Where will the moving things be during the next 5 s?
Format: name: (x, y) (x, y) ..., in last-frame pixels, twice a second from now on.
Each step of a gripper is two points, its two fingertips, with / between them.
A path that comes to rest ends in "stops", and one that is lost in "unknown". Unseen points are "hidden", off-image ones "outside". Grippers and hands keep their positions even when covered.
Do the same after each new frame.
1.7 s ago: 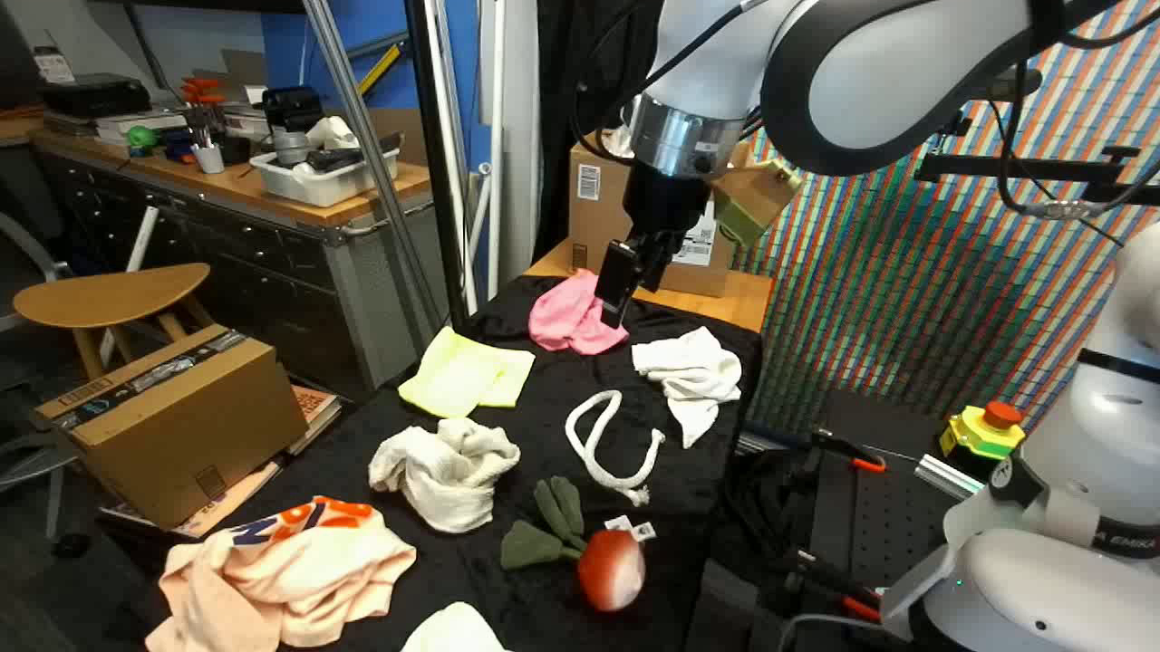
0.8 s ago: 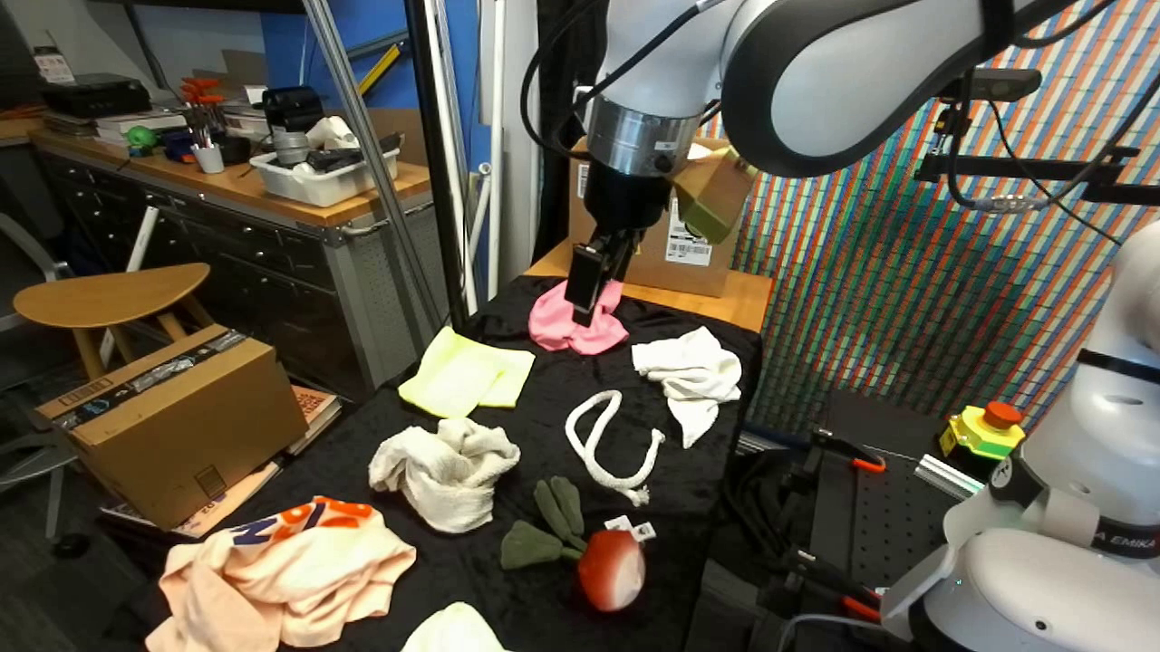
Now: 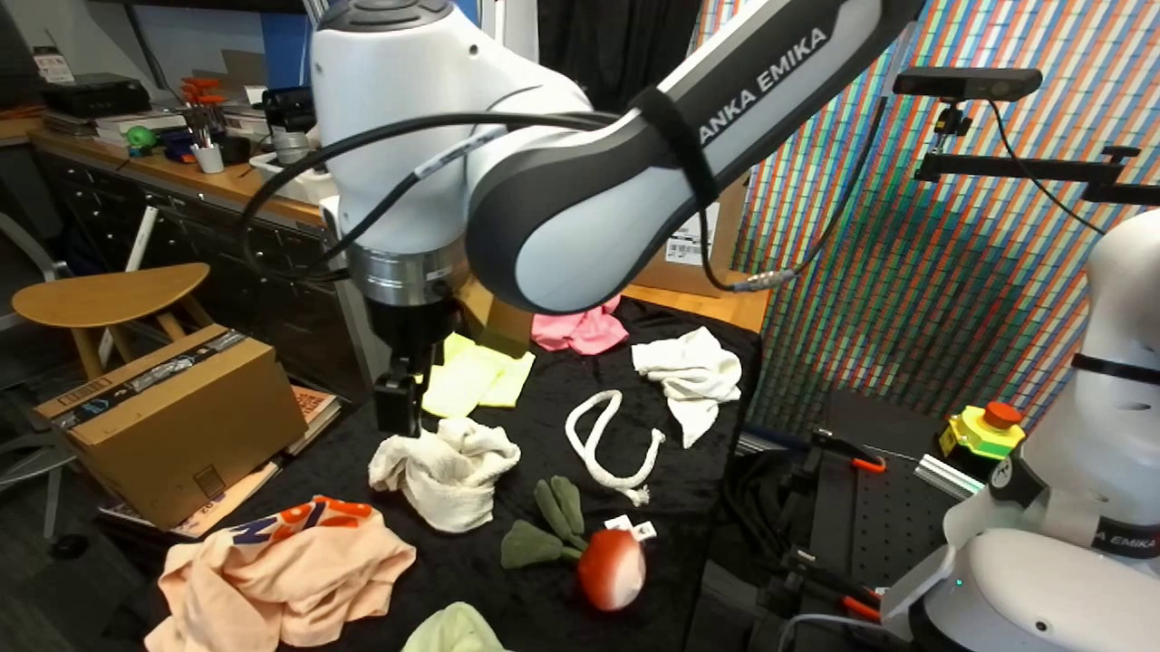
peach printed cloth: (275, 578) (275, 578) (275, 578) (275, 578) (275, 578) (274, 580) (273, 581) (271, 581) (267, 578) (245, 534) (240, 410)
gripper: (433, 361)/(411, 427) (345, 381)/(322, 456) (298, 444)/(272, 523) (309, 481)/(284, 558) (313, 497)/(282, 569) (330, 503)/(299, 571) (327, 508)/(296, 573) (313, 534)/(300, 562) (286, 542)/(282, 551) (225, 472)/(220, 480) (221, 318)/(213, 324)

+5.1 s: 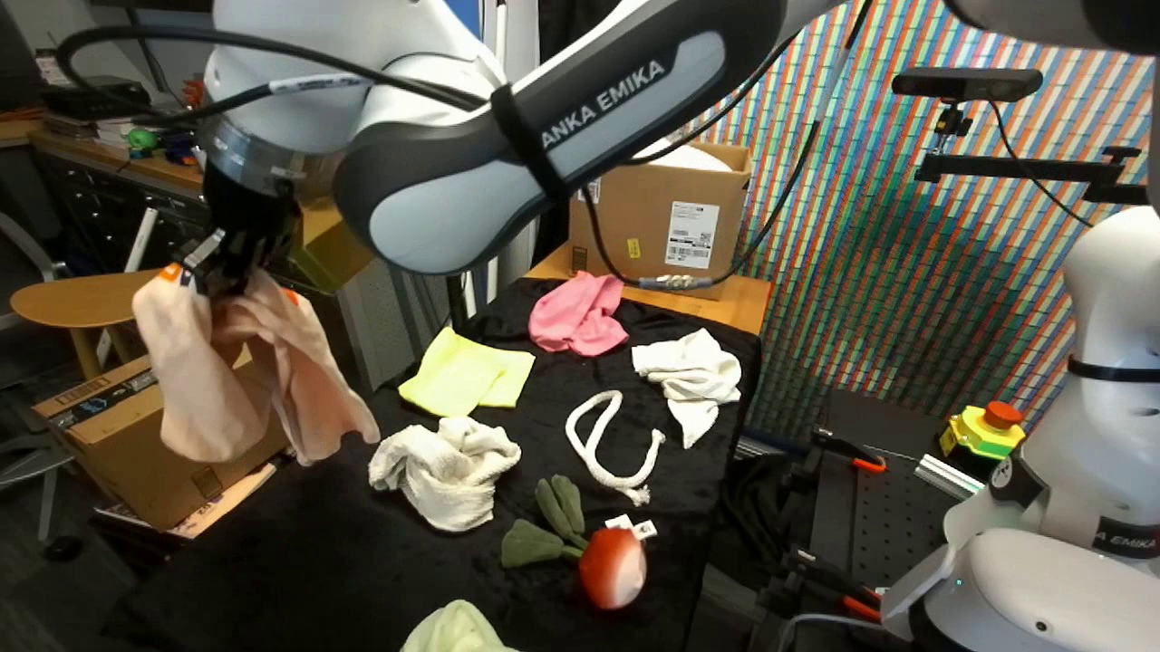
peach printed cloth: (248, 368) (378, 278) (511, 311) (564, 367) (594, 419) (599, 454) (603, 474) stops
gripper: (241, 278)/(232, 284) (376, 190)/(368, 193) (511, 221)/(505, 225) (563, 296)/(558, 301) (592, 345)/(588, 350) (603, 415)/(601, 420) (602, 452)/(600, 461) (608, 422)/(599, 457) (568, 366)/(554, 413) (500, 359)/(480, 409) (455, 397)/(429, 447)

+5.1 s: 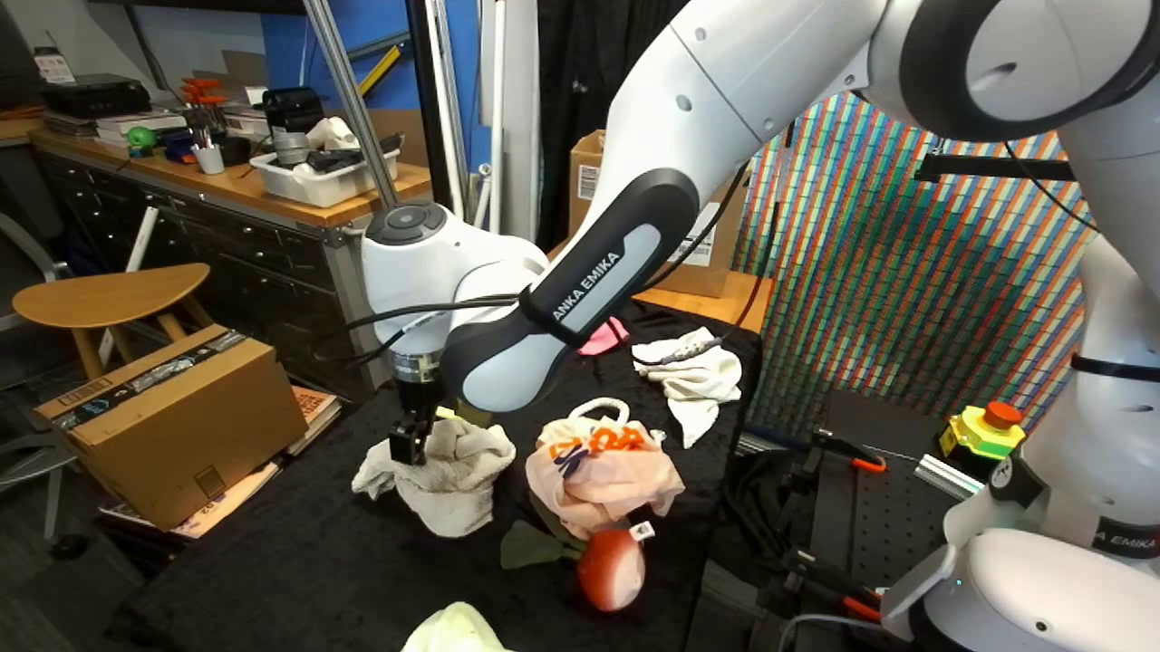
off-white towel: (440, 473) (435, 478) (440, 478) (440, 478) (440, 474) (439, 465) (453, 446) (488, 411) (524, 384) (550, 410) (564, 456)
gripper: (446, 405)/(420, 456) (443, 432)/(411, 480) (463, 440)/(431, 490) (457, 455)/(439, 486) (446, 467)/(442, 474) (438, 409)/(435, 415) (467, 356)/(464, 361) (501, 292)/(498, 296) (534, 237)/(532, 240) (564, 267)/(562, 271) (591, 403)/(590, 408)

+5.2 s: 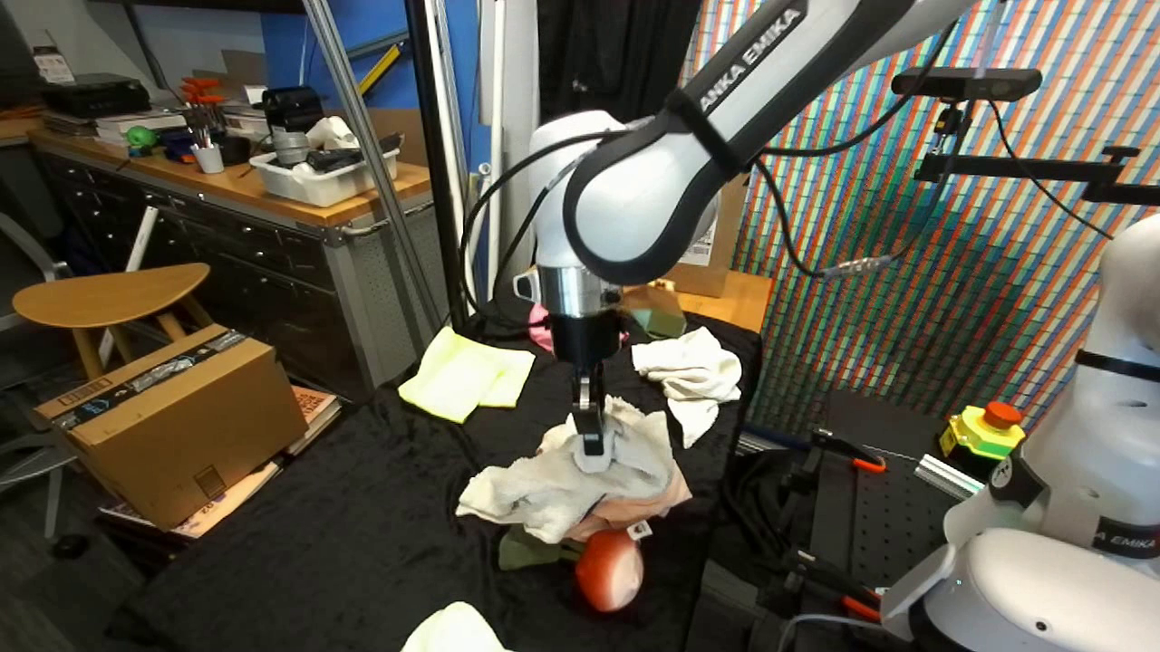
gripper: (595, 443)/(595, 449) (572, 463)/(572, 469) (560, 447)/(556, 462) (549, 408)/(536, 445) (517, 350)/(485, 384) (504, 305)/(465, 333) (479, 304)/(437, 328) (463, 330)/(416, 349) (468, 338)/(420, 349) stops

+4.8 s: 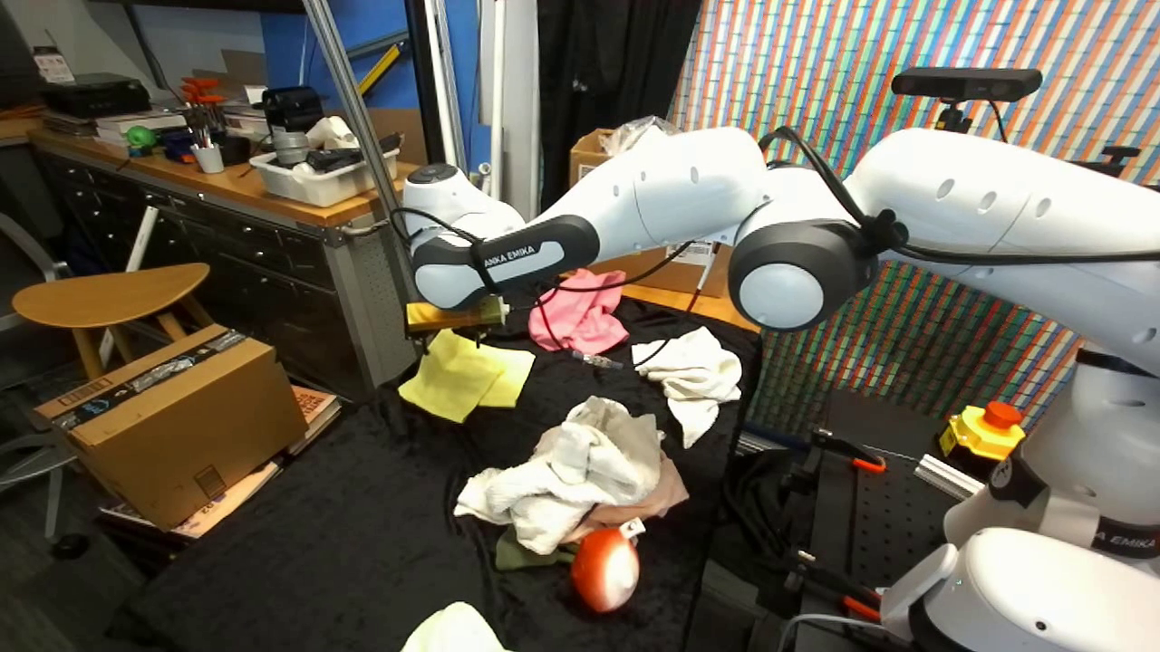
yellow cloth: (464, 375) (464, 375) (464, 377) (469, 377) (473, 377) (466, 369) (431, 345) (411, 315) (422, 287) (421, 277) (406, 287)
gripper: (478, 343)/(431, 349) (475, 345)/(427, 350) (481, 353)/(435, 358) (477, 355)/(442, 358) (463, 357)/(455, 358) (454, 348)/(449, 349) (415, 306)/(410, 308) (394, 269)/(391, 270) (409, 244)/(406, 245) (412, 225)/(408, 227) (392, 232)/(388, 233)

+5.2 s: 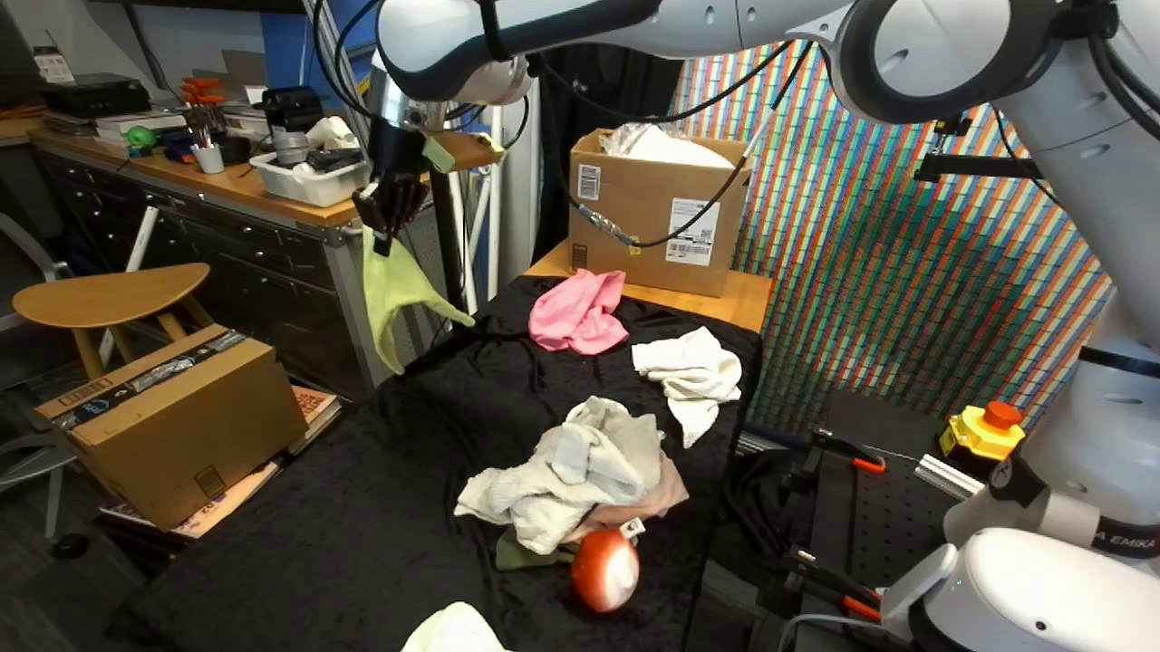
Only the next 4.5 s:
off-white towel: (565, 475) (565, 475) (565, 475) (566, 479) (567, 483) (567, 489) (568, 492) stops
yellow cloth: (401, 292) (425, 332) (449, 373) (508, 396) (567, 419) (541, 452) (535, 463) stops
gripper: (389, 250)/(385, 252) (400, 301)/(396, 302) (442, 331)/(438, 333) (517, 357)/(513, 360) (602, 380)/(600, 382) (567, 449)/(566, 452) (543, 462)/(541, 469) (568, 447)/(562, 482) (570, 402)/(563, 451) (574, 368)/(566, 416)

